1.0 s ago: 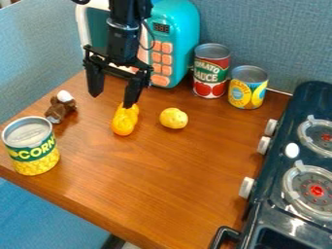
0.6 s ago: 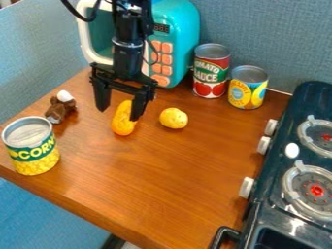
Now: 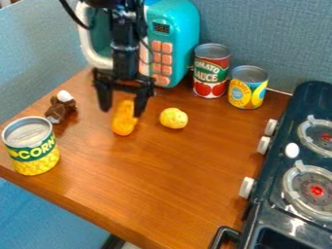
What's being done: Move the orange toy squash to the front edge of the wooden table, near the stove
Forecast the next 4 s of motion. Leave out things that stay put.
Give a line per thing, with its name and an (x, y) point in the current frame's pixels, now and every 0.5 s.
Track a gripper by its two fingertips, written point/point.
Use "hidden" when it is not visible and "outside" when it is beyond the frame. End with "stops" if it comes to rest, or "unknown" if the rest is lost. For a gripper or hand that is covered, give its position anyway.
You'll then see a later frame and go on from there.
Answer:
orange toy squash: (125, 118) (125, 117) (123, 112) (122, 106) (142, 126) (162, 170) (171, 193) (170, 198) (170, 201)
black robot gripper: (105, 111)/(137, 116) (108, 114)/(139, 119) (107, 112)/(137, 117) (106, 109)/(135, 115) (126, 128)/(154, 139) (145, 169)/(172, 189) (154, 191)/(182, 213) (152, 193)/(182, 214) (150, 194)/(183, 215)

